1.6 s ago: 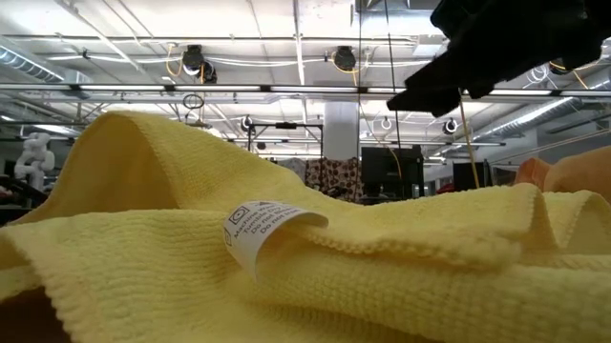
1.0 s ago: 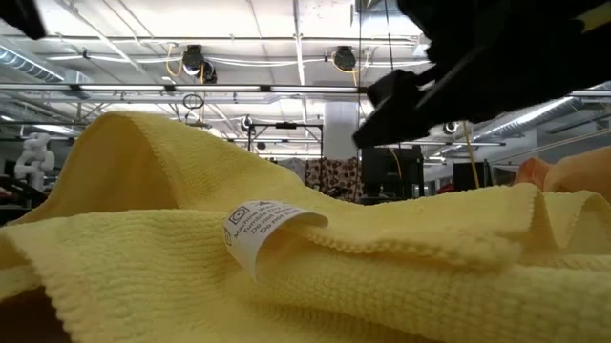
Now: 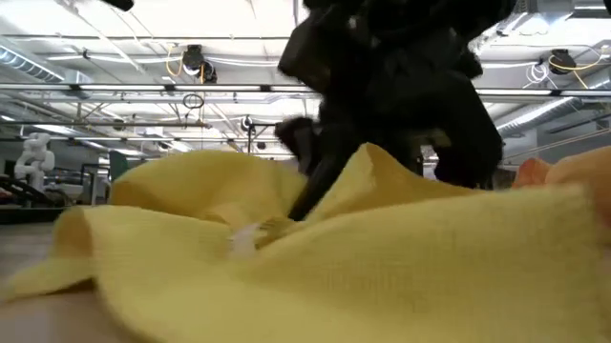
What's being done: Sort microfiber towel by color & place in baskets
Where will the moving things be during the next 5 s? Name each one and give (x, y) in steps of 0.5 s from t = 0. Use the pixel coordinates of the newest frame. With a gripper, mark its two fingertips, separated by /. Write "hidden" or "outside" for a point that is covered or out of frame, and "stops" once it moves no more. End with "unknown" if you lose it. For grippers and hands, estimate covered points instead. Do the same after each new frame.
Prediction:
yellow microfiber towel: (310, 250) (286, 152) (267, 68) (271, 71) (266, 77) (259, 74) (251, 67) (241, 55) (299, 68) (325, 72) (301, 62)
robot's left gripper: (133, 8)/outside outside outside (279, 57)/(291, 65) (280, 24)/(281, 24) (274, 31)/(274, 31) (294, 12)/(294, 11) (295, 5)/(295, 4) outside outside (267, 32)/(279, 30)
robot's right gripper: (282, 228)/(280, 227) (283, 20)/(283, 20) outside outside (325, 36)/(319, 29) outside (314, 29)/(313, 18) (298, 37)/(297, 37) (320, 57)/(320, 56) (358, 75)/(358, 75) (336, 52)/(336, 52)

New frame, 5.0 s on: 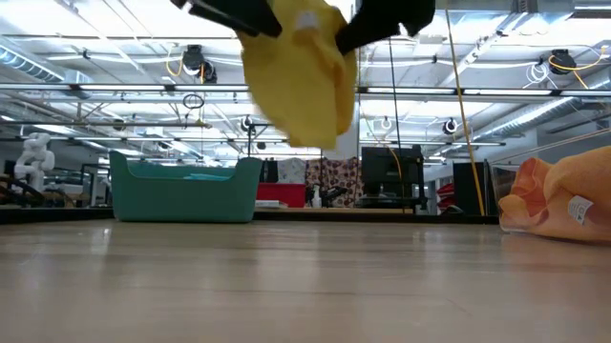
yellow microfiber towel: (301, 62) (294, 51) (287, 40) (274, 41) (274, 42) (282, 27) (289, 28) (298, 49) (307, 81) (307, 84) (320, 81)
robot's left gripper: (267, 32)/(279, 30) outside (293, 5)/outside outside outside outside outside outside outside outside/(322, 12) (312, 32)/(314, 41)
robot's right gripper: (336, 52)/(336, 52) (327, 39)/(327, 39) (320, 22)/(321, 22) (313, 21)/(313, 21) (347, 16)/(347, 6) (311, 7)/outside (300, 37)/(308, 30) (319, 56)/(319, 54) (322, 81)/(321, 81) (321, 82)/(319, 83) (325, 80)/(322, 82)

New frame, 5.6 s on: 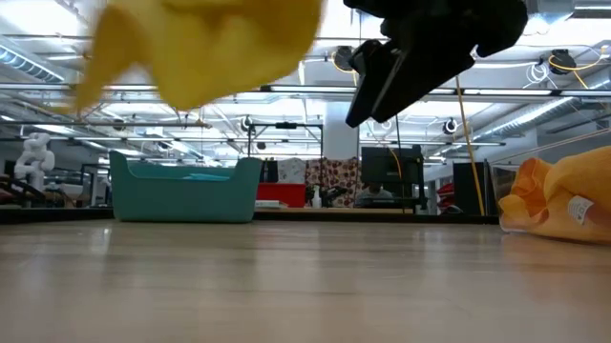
robot's right gripper: (374, 116)/(350, 122) (390, 108)/(358, 116) (384, 106)/(354, 115) (392, 132)/(361, 136) (384, 124)/(353, 129) stops

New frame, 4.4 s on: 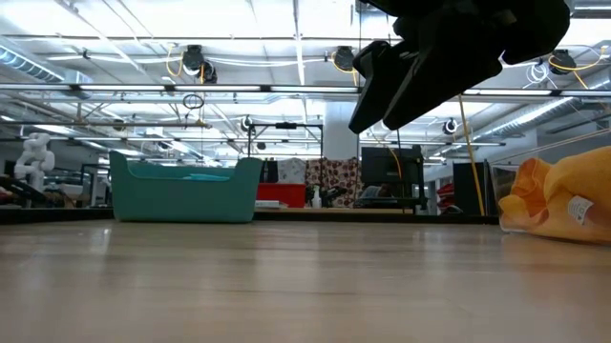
robot's left gripper: outside outside outside outside outside (271, 27)/(271, 27) (288, 103)/(288, 103) (232, 97)/(232, 97) (187, 108)/(187, 108) (167, 109)/(167, 109) (160, 110)/(159, 110)
robot's right gripper: (384, 124)/(353, 129) (384, 124)/(353, 129) (383, 123)/(352, 128) (376, 104)/(352, 107) (393, 37)/(385, 39) (446, 26)/(445, 26) (470, 48)/(470, 48) (479, 74)/(479, 74) (496, 82)/(496, 82) (494, 84)/(494, 84) (491, 77)/(491, 77)

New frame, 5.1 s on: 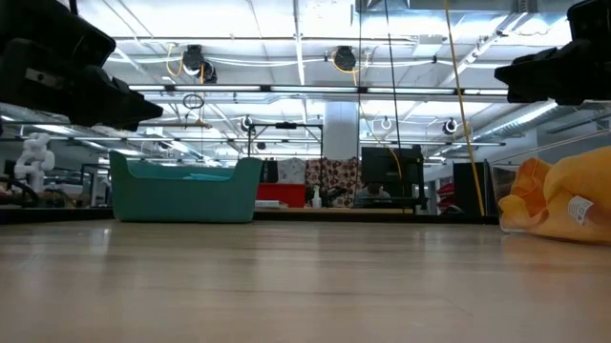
robot's left gripper: (159, 111)/(159, 111) (165, 96)/(165, 96) (165, 99)/(164, 99) (166, 105)/(165, 105) (160, 101)/(160, 101) (147, 89)/(147, 88) (143, 77)/(143, 76) stops
robot's right gripper: (496, 74)/(496, 74) (511, 66)/(511, 66) (495, 78)/(495, 78) stops

